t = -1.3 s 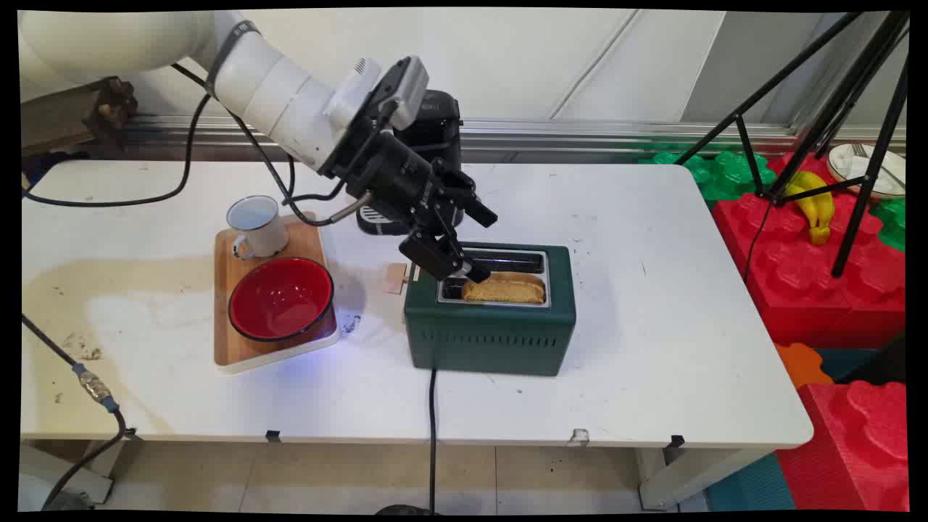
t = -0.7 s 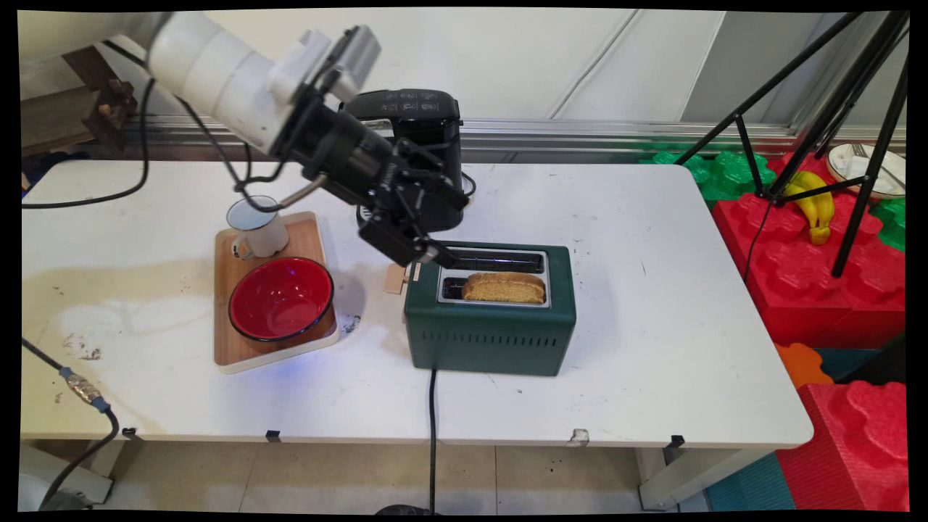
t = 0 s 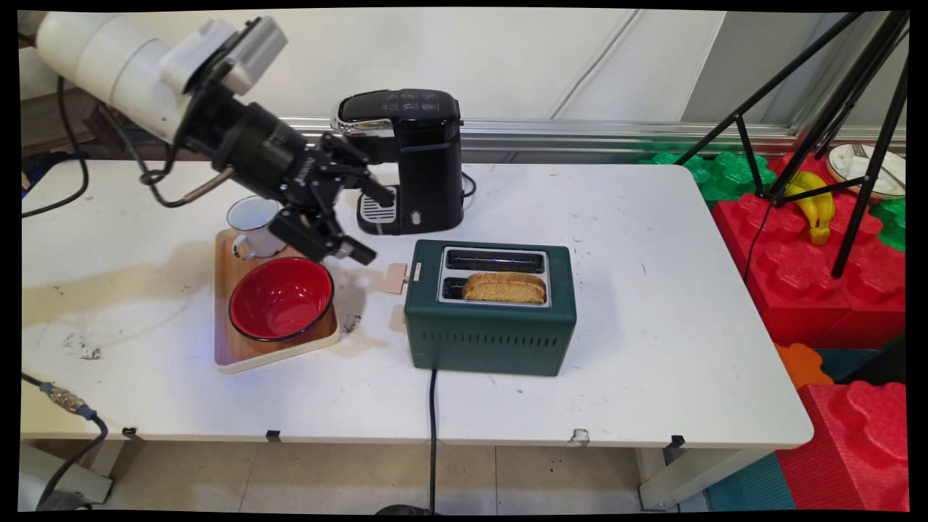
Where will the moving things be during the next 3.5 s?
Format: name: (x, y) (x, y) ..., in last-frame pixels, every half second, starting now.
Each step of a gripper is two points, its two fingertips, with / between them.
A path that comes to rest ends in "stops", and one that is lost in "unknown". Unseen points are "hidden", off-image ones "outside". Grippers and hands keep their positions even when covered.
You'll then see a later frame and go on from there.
pink toaster lever: (396, 278) (396, 278) (396, 278) (396, 278) (396, 278) (398, 287) (398, 296) (397, 303)
black robot gripper: (373, 258)/(392, 200) (347, 266)/(366, 209) (361, 268)/(376, 215) (378, 267)/(387, 236) (394, 265)/(399, 257) (402, 277)/(406, 268) (405, 290)/(409, 281) (403, 299)/(407, 290)

